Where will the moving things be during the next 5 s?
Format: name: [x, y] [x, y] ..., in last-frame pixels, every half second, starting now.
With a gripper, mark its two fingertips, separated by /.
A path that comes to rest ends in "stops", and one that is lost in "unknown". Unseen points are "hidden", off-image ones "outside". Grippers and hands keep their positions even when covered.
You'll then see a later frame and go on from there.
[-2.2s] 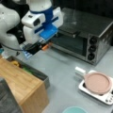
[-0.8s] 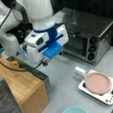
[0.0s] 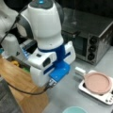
robot gripper: [50, 87]/[67, 73] [53, 96]/[69, 81] [56, 106]/[70, 90] [59, 111]/[73, 97] [62, 111]/[75, 102] [64, 111]/[76, 106] [66, 111]/[77, 109] outside outside outside outside

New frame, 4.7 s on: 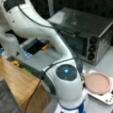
robot gripper: outside outside outside outside outside outside outside [91, 88]/[94, 82] [94, 83]/[98, 77] [94, 84]/[98, 78] [92, 86]/[100, 75]

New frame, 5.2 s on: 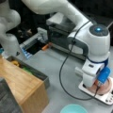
robot gripper: [92, 87]/[100, 74] [92, 83]/[101, 70] [88, 76]/[97, 63] [71, 68]/[82, 56] [47, 61]/[61, 49] [34, 59]/[48, 49] [28, 61]/[43, 52] [27, 65]/[41, 55] [26, 68]/[41, 58] [26, 71]/[40, 61] [28, 70]/[42, 61]

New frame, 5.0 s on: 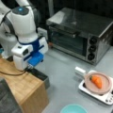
gray drawer: [27, 72] [31, 71] [34, 69] [35, 69] stops
yellow toy bell pepper: hidden [18, 63] [22, 60] [23, 60] stops
green toy cucumber: hidden [30, 70] [35, 67] [36, 67] stops
robot gripper: [28, 70]/[42, 61] [34, 67]/[47, 58] [39, 64]/[52, 55] [41, 64]/[54, 55] [41, 66]/[53, 57] [40, 67]/[53, 58] [43, 63]/[56, 54] [54, 62]/[65, 52] [69, 65]/[78, 54] [77, 70]/[88, 58] [82, 76]/[92, 64]

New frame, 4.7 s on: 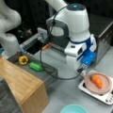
orange toy carrot: [97, 81] [97, 81] [97, 81] [97, 81] [97, 81] [97, 81] [97, 81] [97, 81] [97, 81] [97, 81] [97, 77]
robot gripper: [79, 72]/[90, 61] [84, 79]/[94, 67] [88, 84]/[99, 71] [92, 85]/[101, 73] [93, 86]/[102, 74] [93, 88]/[102, 76] [94, 87]/[101, 76] [94, 86]/[101, 77] [96, 84]/[99, 79] [96, 84]/[99, 79] [95, 80]/[99, 75]

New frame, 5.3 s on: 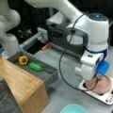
orange toy carrot: [97, 74] [94, 69] [84, 65] [75, 61] [62, 56] [50, 55] [44, 59] [43, 60] [43, 61] [43, 61] [42, 62]
robot gripper: [95, 77]/[99, 72] [93, 72]/[94, 66] [88, 68]/[82, 62] [80, 64]/[72, 59] [67, 59]/[58, 53] [55, 57]/[47, 52] [50, 61]/[41, 56] [49, 62]/[40, 57] [48, 63]/[39, 58] [48, 63]/[39, 58] [47, 64]/[38, 59]

